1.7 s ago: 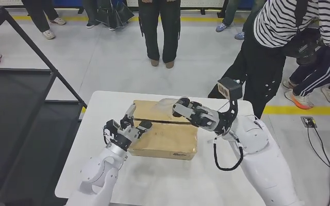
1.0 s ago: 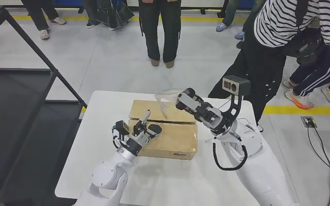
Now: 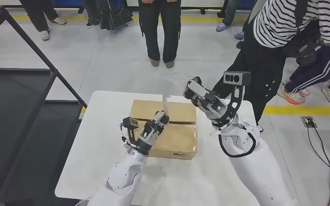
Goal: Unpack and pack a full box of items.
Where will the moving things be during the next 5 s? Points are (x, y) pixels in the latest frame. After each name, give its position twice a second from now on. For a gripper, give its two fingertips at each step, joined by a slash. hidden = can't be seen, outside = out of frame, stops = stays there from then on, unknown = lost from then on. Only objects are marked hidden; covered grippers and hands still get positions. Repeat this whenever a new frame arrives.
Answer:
clear tape strip: (169, 88) (169, 88) (167, 88) (165, 85) (175, 86) (172, 88) (169, 88) (168, 87) (168, 87) (175, 95) (174, 99)
robot's left gripper: (165, 112)/(162, 110) (162, 111)/(162, 111) (150, 113)/(149, 112) (160, 122)/(139, 108) (152, 121)/(129, 107) (169, 121)/(147, 105) (172, 121)/(152, 104) (174, 116)/(158, 102) (171, 109)/(160, 100) (155, 101)/(155, 101) (152, 100)/(151, 100)
robot's right gripper: (189, 82)/(188, 82) (193, 79)/(192, 79) (200, 84)/(200, 84) (192, 84)/(192, 84) (194, 81)/(194, 81) (189, 79)/(189, 79) (186, 78)/(186, 78) (187, 78)/(186, 78) (187, 78)/(186, 78) (193, 83)/(192, 83) (191, 97)/(191, 97)

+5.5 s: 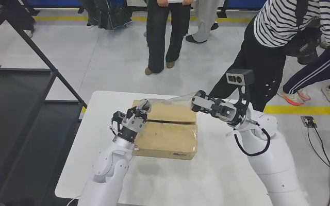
clear tape strip: (172, 100) (170, 104) (167, 108) (167, 110) (168, 109) (170, 107) (166, 111) (163, 116) stops
robot's left gripper: (147, 99)/(146, 99) (145, 99)/(145, 99) (146, 99)/(146, 99) (139, 98)/(139, 98) (135, 97)/(135, 97) (138, 98)/(137, 98) (136, 98)/(136, 98) (137, 101)/(137, 101) (139, 103)/(139, 103) (143, 105)/(143, 105) (140, 98)/(140, 97)
robot's right gripper: (192, 99)/(192, 98) (195, 98)/(195, 98) (194, 101)/(193, 101) (186, 125)/(177, 115) (207, 118)/(194, 105) (212, 112)/(198, 101) (195, 135)/(193, 110) (203, 135)/(206, 108) (204, 130)/(207, 108) (194, 144)/(195, 120) (191, 144)/(192, 121)

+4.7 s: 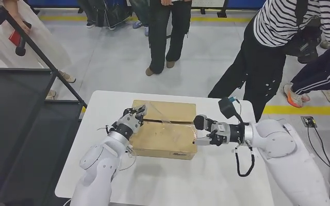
clear tape strip: (162, 117) (161, 114) (161, 112) (164, 111) (165, 111) (166, 108) (166, 107) (169, 109) (172, 115) (172, 109) (169, 97)
robot's left gripper: (143, 105)/(143, 105) (139, 96)/(139, 95) (150, 95)/(150, 95) (155, 94)/(155, 94) (155, 94)/(155, 94) (152, 95)/(152, 94) (149, 96)/(144, 93) (154, 110)/(120, 89) (137, 107)/(103, 93) (131, 107)/(97, 96) (149, 125)/(120, 101)
robot's right gripper: (194, 144)/(195, 120) (190, 144)/(190, 121) (183, 143)/(187, 121) (176, 141)/(182, 121) (173, 130)/(175, 126) (178, 125)/(178, 125) (185, 127)/(185, 127) (190, 124)/(190, 124) (191, 118)/(191, 118) (189, 117)/(189, 116) (188, 99)/(188, 99)

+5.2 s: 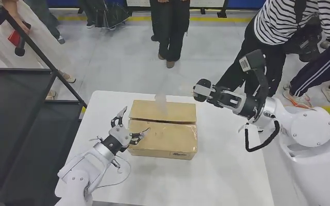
clear tape strip: (168, 92) (170, 83) (170, 79) (172, 78) (174, 77) (180, 78) (184, 80) (179, 86) (176, 90) (175, 91) (167, 106)
robot's left gripper: (152, 132)/(125, 106) (153, 135)/(126, 109) (154, 128)/(124, 104) (145, 126)/(120, 102) (127, 121)/(126, 110) (129, 122)/(142, 122) (142, 122)/(159, 127) (156, 115)/(176, 123) (168, 116)/(176, 119) (167, 119)/(167, 119) (142, 131)/(142, 131)
robot's right gripper: (193, 87)/(193, 87) (194, 86)/(194, 86) (199, 82)/(199, 82) (199, 82)/(199, 82) (203, 74)/(203, 75) (201, 76)/(201, 76) (202, 76)/(201, 76) (194, 84)/(194, 84) (194, 84)/(194, 85) (199, 80)/(199, 80) (199, 95)/(199, 95)

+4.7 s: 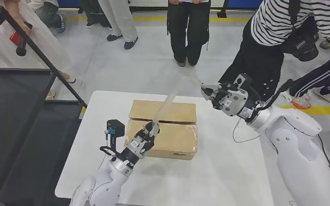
clear tape strip: (175, 92) (162, 115) (162, 117) (161, 121) (158, 124) (156, 126) (153, 126) (152, 123) (153, 123) (154, 123) (156, 123)
robot's left gripper: (158, 123)/(158, 123) (136, 135)/(137, 135) (137, 135)/(137, 135) (136, 135)/(136, 135) (133, 134)/(133, 134) (129, 133)/(129, 133) (127, 131)/(127, 131) (126, 129)/(126, 128) (127, 127)/(127, 127) (130, 126)/(130, 126) (135, 129)/(134, 128)
robot's right gripper: (201, 84)/(200, 84) (197, 103)/(197, 103) (195, 105)/(195, 105) (193, 117)/(193, 117) (192, 121)/(192, 121) (185, 128)/(185, 128) (180, 127)/(180, 127) (181, 124)/(181, 124) (178, 128)/(178, 128) (178, 123)/(178, 123) (182, 123)/(182, 123)

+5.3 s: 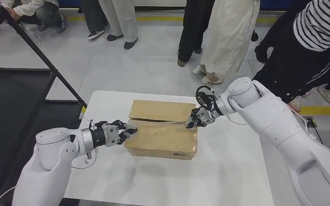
clear tape strip: (159, 124) (161, 123) (162, 123) (163, 124) stops
robot's left gripper: (138, 128)/(138, 128) (141, 127)/(141, 126) (142, 126)/(142, 126) (143, 126)/(143, 126) (145, 128)/(145, 128) (145, 128)/(145, 128) (143, 126)/(143, 125) stops
robot's right gripper: (184, 125)/(184, 125) (185, 122)/(185, 123) (187, 123)/(187, 123) (190, 122)/(190, 123) (191, 123)/(191, 123) (189, 119)/(195, 125) (191, 115)/(197, 122) (192, 112)/(199, 120) (192, 108)/(201, 120) (194, 108)/(204, 123) (196, 113)/(205, 125)

